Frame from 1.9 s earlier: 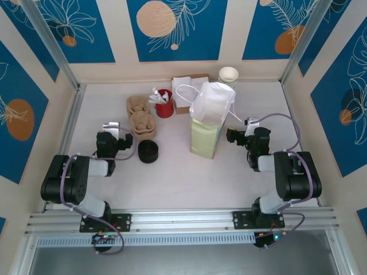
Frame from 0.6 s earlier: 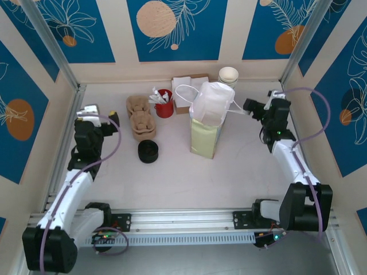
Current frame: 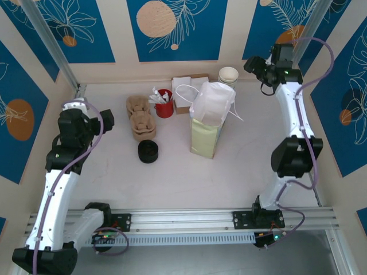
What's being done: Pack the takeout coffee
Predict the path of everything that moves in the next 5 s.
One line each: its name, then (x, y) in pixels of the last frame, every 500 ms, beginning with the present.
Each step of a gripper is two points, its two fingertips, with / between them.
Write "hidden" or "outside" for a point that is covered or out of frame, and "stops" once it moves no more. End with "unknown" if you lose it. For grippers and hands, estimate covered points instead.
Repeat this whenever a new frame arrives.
green paper cup: (228, 78) (228, 78) (228, 78) (228, 78) (228, 75) (234, 65) (247, 53) (261, 78) (252, 129) (233, 157) (212, 166)
robot's left gripper: (83, 119)/(107, 112) (86, 122)/(109, 116) (86, 124)/(110, 119) (86, 124)/(109, 119) (86, 125)/(109, 120) (84, 124)/(108, 118) (85, 120)/(109, 114) (94, 123)/(116, 120) (120, 136)/(139, 134) (125, 146)/(143, 143) (124, 151)/(141, 146)
robot's right gripper: (249, 65)/(262, 74) (240, 69)/(249, 74) (236, 70)/(242, 73) (235, 72)/(241, 75) (237, 72)/(238, 73) (240, 62)/(240, 62) (260, 41)/(260, 41) (279, 78)/(279, 78) (273, 132)/(273, 132) (244, 155)/(244, 155) (222, 164)/(222, 164)

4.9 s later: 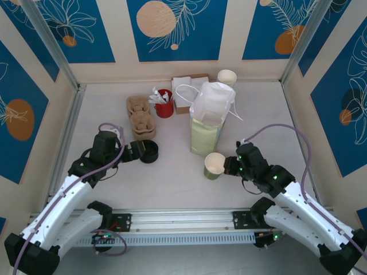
green paper cup: (214, 166) (205, 167) (195, 168) (188, 168) (187, 167) stops
robot's left gripper: (123, 150)/(141, 146) (127, 152)/(142, 148) (128, 154)/(143, 150) (131, 152)/(143, 148) (134, 149)/(145, 147) (136, 149)/(147, 147) (137, 147)/(148, 145) (136, 147)/(147, 146) (137, 148)/(146, 147) (139, 149)/(145, 148) (141, 147)/(144, 147)
robot's right gripper: (227, 161)/(227, 161) (211, 164)/(211, 164) (204, 165)/(204, 165) (198, 162)/(198, 162) (196, 159)/(197, 159) (195, 160)/(199, 160) (192, 155)/(201, 155) (199, 148)/(208, 148) (209, 138)/(217, 140) (207, 134)/(215, 136) (205, 131)/(213, 133)

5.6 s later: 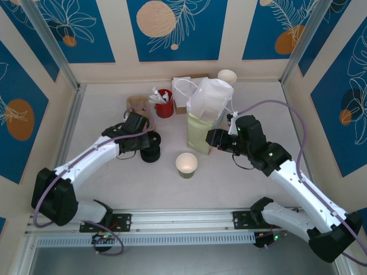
black plastic lid: (151, 140) (161, 135) (176, 140) (186, 143) (192, 144) (199, 144) (209, 153) (211, 156) (210, 159) stops
robot's left gripper: (142, 142)/(143, 142) (151, 134)/(151, 134) (169, 139)/(169, 139) (179, 140)/(179, 140) (182, 140)/(182, 140) (183, 136)/(190, 139) (181, 136)/(191, 152) (197, 150)/(199, 168) (199, 157)/(199, 170) (201, 159)/(201, 168) (201, 162)/(201, 167)
robot's right gripper: (207, 135)/(214, 137) (196, 143)/(204, 144) (189, 142)/(199, 143) (192, 144)/(202, 145) (198, 142)/(202, 142) (206, 143)/(207, 143) (218, 152)/(219, 152) (217, 159)/(218, 159) stops

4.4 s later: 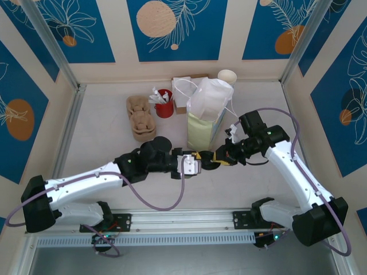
black plastic lid: (209, 160) (209, 161) (208, 161) (205, 158) (200, 154) (193, 151) (190, 149) (189, 154) (187, 158) stops
robot's left gripper: (200, 159)/(200, 168) (202, 162)/(201, 167) (201, 162)/(201, 164) (200, 160)/(201, 160) (195, 153)/(195, 153) (187, 150)/(188, 150) (181, 145)/(182, 146) (182, 151)/(183, 151) (180, 154)/(180, 154) (178, 156)/(179, 156) (176, 156)/(179, 156)
robot's right gripper: (215, 160)/(216, 160) (215, 161)/(216, 161) (214, 159)/(218, 162) (215, 154)/(224, 158) (220, 150)/(229, 153) (217, 152)/(225, 155) (214, 154)/(221, 159) (212, 157)/(218, 163) (208, 160)/(214, 165) (202, 162)/(209, 167) (200, 160)/(206, 166)

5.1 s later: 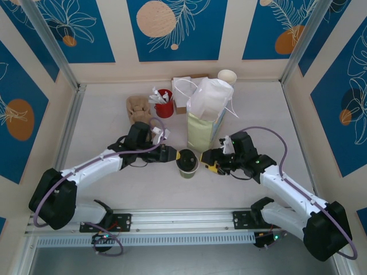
robot's right gripper: (200, 160)/(206, 165) (197, 160)/(204, 166) (196, 160)/(203, 165) (195, 159)/(202, 164) (193, 159)/(200, 164) (192, 160)/(200, 164) (193, 161)/(200, 164) (193, 161)/(200, 164) stops

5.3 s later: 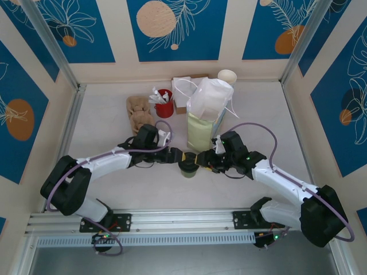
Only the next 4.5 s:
robot's left gripper: (178, 160)/(184, 159) (178, 160)/(184, 159) (178, 160)/(184, 159) (177, 161)/(184, 161) (175, 161)/(184, 160) (173, 151)/(183, 152) (165, 132)/(177, 134) (129, 122)/(145, 120) (125, 132)/(136, 126) (129, 130)/(137, 125)
robot's right gripper: (196, 161)/(202, 164) (197, 161)/(202, 164) (197, 161)/(202, 164) (196, 161)/(203, 165) (195, 159)/(203, 163) (195, 153)/(203, 157) (201, 139)/(208, 141) (219, 125)/(226, 127) (221, 118)/(227, 121) (220, 117)/(225, 120)

